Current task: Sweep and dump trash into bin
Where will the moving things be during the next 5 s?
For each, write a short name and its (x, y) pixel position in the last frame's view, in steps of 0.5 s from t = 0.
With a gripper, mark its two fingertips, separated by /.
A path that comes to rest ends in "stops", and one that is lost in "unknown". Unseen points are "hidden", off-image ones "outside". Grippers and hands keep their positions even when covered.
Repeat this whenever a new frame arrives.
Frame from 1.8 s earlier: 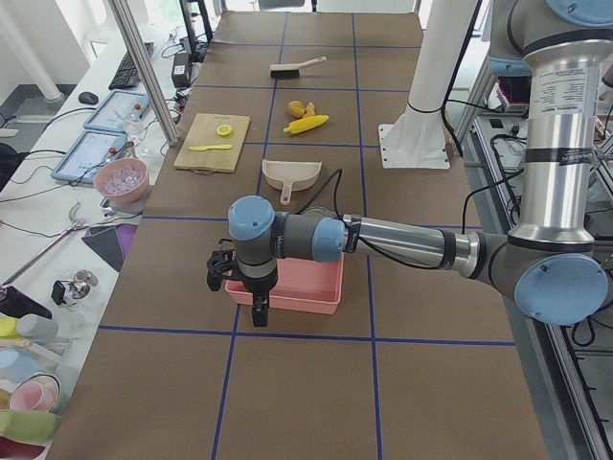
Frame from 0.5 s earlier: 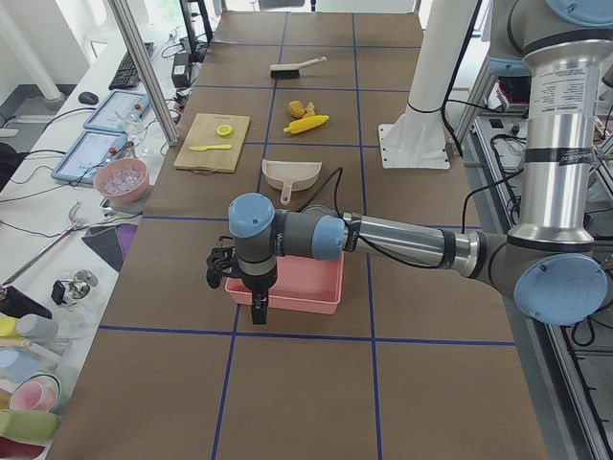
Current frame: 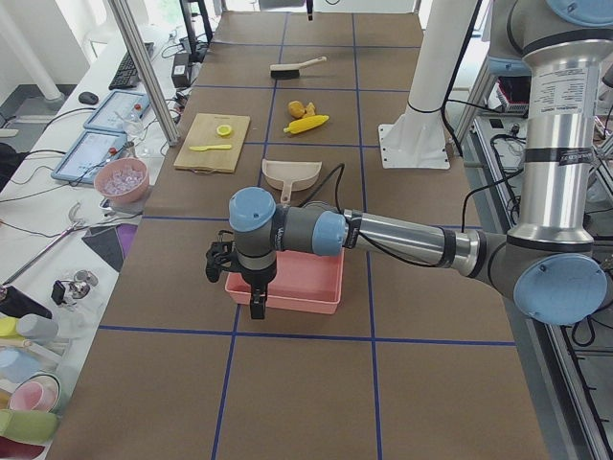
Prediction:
hand brush with black bristles: (292, 69) (293, 69) (293, 69) (296, 70) (296, 68) (295, 66) (292, 64) (288, 62) (283, 59) (276, 54) (275, 50)
robot's left gripper: (261, 315)/(265, 283) (261, 306)/(266, 274) (257, 275)/(266, 246) (252, 226)/(266, 203) (246, 200)/(269, 187) (254, 182)/(279, 175) (266, 180)/(291, 175) (278, 184)/(302, 181) (280, 192)/(304, 190) (278, 197)/(302, 195) (283, 195)/(295, 194)
robot's right gripper: (315, 27)/(315, 19) (314, 57)/(315, 47) (320, 70)/(319, 59) (319, 71)/(318, 60) (319, 70)/(318, 60) (321, 70)/(320, 66) (322, 70)/(321, 67) (319, 68)/(318, 65) (313, 65)/(313, 62) (304, 59)/(303, 55) (300, 56)/(300, 53)

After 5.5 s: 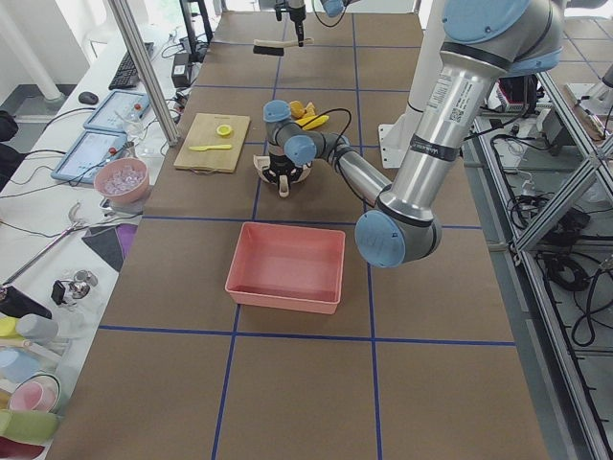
beige dustpan: (283, 171) (288, 160) (293, 150) stops
hand brush with black bristles: (276, 47) (284, 48) (293, 50) (301, 62) (309, 74) (316, 86) (320, 92) (321, 97) (321, 103) (320, 109) (320, 116)
yellow corn cob: (306, 124) hidden hidden hidden hidden hidden hidden hidden hidden hidden (308, 136)
robot's left gripper: (280, 188)/(289, 188) (278, 170)/(286, 170) (289, 166)/(297, 165) stops
robot's right gripper: (305, 52)/(304, 50) (313, 54)/(313, 52) (323, 52)/(322, 50) (333, 50)/(333, 50) (339, 68)/(339, 68) (344, 89)/(344, 88) (349, 97)/(349, 97) (349, 98)/(349, 97) (349, 103)/(349, 102) (346, 111)/(346, 111) (346, 120)/(346, 119)

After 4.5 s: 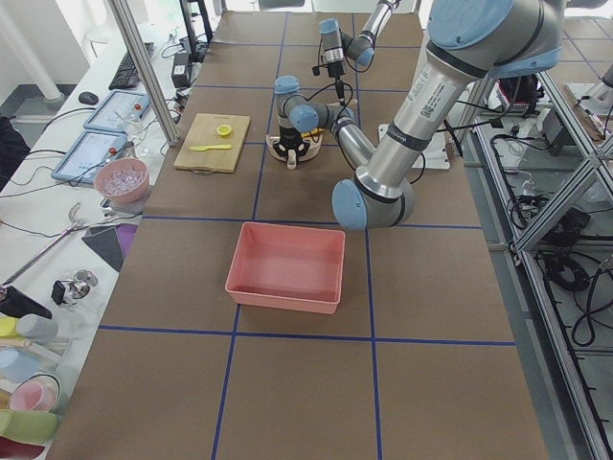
hand brush with black bristles: (320, 109) (320, 116) (316, 117) (311, 113) (306, 108) (305, 96) (306, 105) (302, 112) (297, 118) stops
robot's right gripper: (346, 112)/(346, 111) (346, 120)/(346, 119) (348, 129)/(348, 128) (346, 129)/(347, 128) (333, 106)/(334, 105) (333, 94)/(332, 93) (335, 103)/(334, 102) (330, 115)/(329, 114) (326, 124)/(325, 123) (329, 131)/(328, 130) (330, 137)/(329, 135)

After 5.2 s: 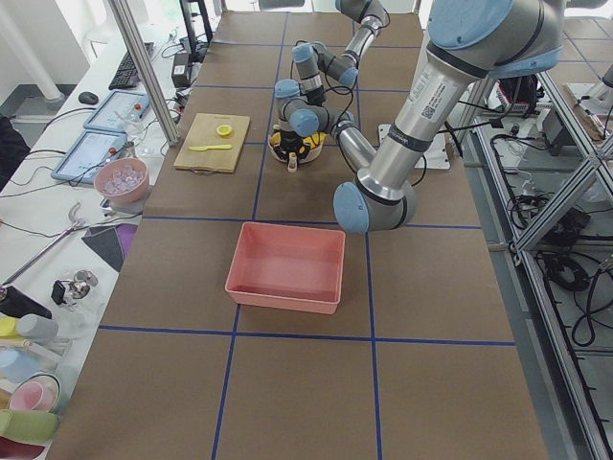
beige dustpan: (295, 149) (293, 146) (292, 143) (284, 134) (270, 129) (247, 131) (224, 133) (223, 161) (229, 190) (248, 218) (270, 231)
hand brush with black bristles: (297, 124) (290, 111) (284, 99) (273, 76) (272, 61) (283, 57) (295, 53) (298, 53) stops
yellow corn cob: (305, 143) (302, 141) (298, 138) hidden hidden hidden (236, 129) (237, 152) (244, 175) (260, 196) (279, 208)
brown potato: (278, 140) (276, 138) (274, 136) (269, 127) (256, 123) (234, 127) (211, 131) (211, 164) (218, 200) (240, 233) (263, 248)
knobbly ginger root: hidden hidden hidden hidden hidden hidden (226, 125) (225, 151) (229, 178) (245, 204) (264, 218)
robot's left gripper: (290, 166)/(298, 166) (289, 164)/(297, 164) (288, 161)/(296, 161) (285, 154)/(293, 154) (277, 144)/(286, 144) (255, 145)/(264, 144) (236, 168)/(246, 165) (247, 191)/(256, 185) (267, 218)/(274, 210) (292, 239)/(298, 230) (323, 253)/(328, 242)
robot's right gripper: (330, 137)/(329, 135) (329, 133)/(328, 131) (322, 108)/(322, 107) (304, 86)/(305, 84) (300, 65)/(301, 63) (316, 60)/(317, 58) (324, 55)/(324, 52) (328, 54)/(327, 51) (327, 56)/(327, 54) (324, 59)/(324, 56) (322, 60)/(321, 58)

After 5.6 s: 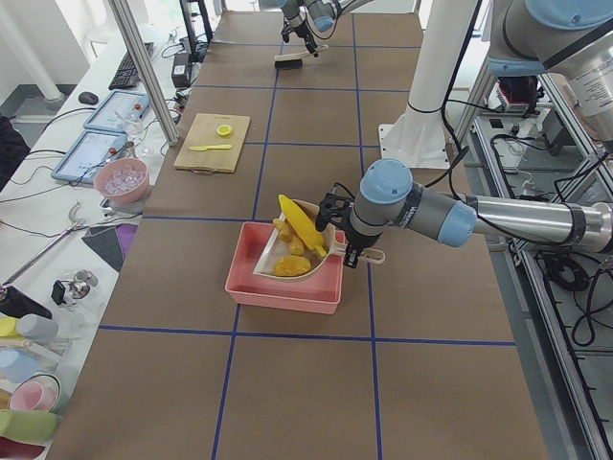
beige dustpan: (297, 245) (311, 249) (319, 255) (327, 258) (335, 255) (351, 245) (358, 245) (359, 243) (334, 231) (309, 220) (299, 189)
yellow corn cob: (302, 224) (312, 229) (319, 233) (324, 237) (320, 243) (279, 267) (276, 260) (274, 254) stops
brown potato: (292, 266) (304, 270) (311, 273) (315, 274) (317, 272) (318, 269) (300, 278) (284, 286) stops
knobbly ginger root: (288, 236) (300, 242) (307, 246) (312, 248) (311, 250) (296, 262) stops
robot's left gripper: (348, 262)/(352, 251) (361, 262)/(364, 251) (363, 260)/(365, 249) (370, 258)/(373, 247) (375, 250)/(377, 240) (391, 239)/(392, 229) (402, 236)/(402, 226) (401, 235)/(401, 224) (384, 238)/(386, 228) (345, 225)/(350, 217) (313, 199)/(322, 196)
robot's right gripper: (321, 62)/(320, 54) (312, 50)/(312, 41) (306, 21)/(307, 13) (318, 19)/(319, 10) stops

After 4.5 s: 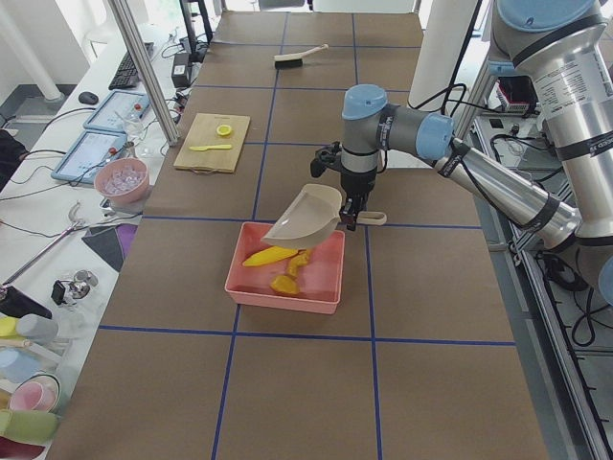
beige dustpan: (308, 219) (299, 188) (294, 166) (301, 160) (311, 166) (317, 169) (319, 171) stops
robot's left gripper: (343, 224)/(349, 216) (312, 199)/(322, 195) (306, 184)/(315, 183) (307, 179)/(316, 178) (316, 185)/(325, 184) (321, 188)/(330, 188) (315, 187)/(336, 186) (313, 176)/(338, 177) (283, 166)/(309, 164) (257, 182)/(282, 170) (261, 249)/(275, 223)

